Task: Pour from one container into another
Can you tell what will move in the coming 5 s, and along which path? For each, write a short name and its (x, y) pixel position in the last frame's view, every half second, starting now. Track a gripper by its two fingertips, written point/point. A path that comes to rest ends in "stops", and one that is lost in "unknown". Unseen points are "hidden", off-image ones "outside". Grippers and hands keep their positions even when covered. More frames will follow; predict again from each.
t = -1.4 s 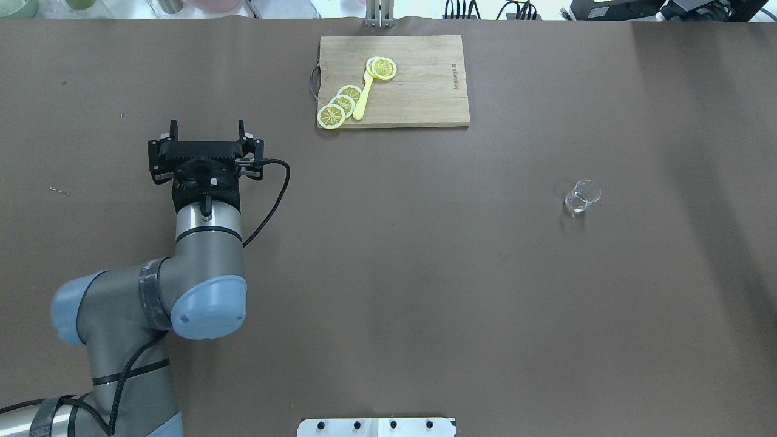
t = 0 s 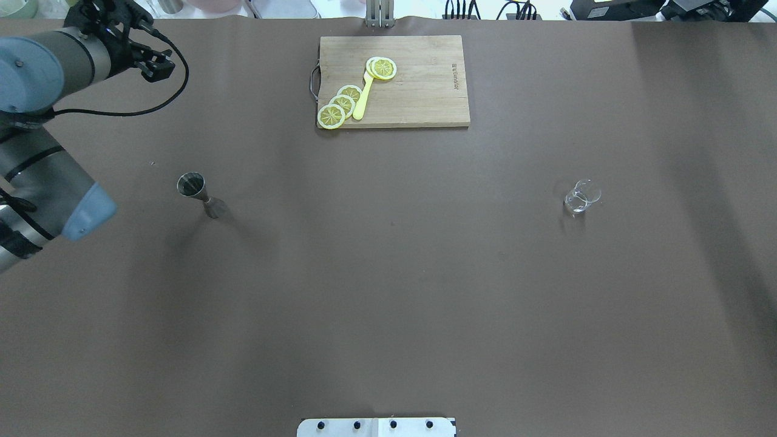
robot's left gripper: (119, 19)/(165, 53) (40, 28)/(81, 58) outside/(18, 96) outside outside outside outside outside outside stops

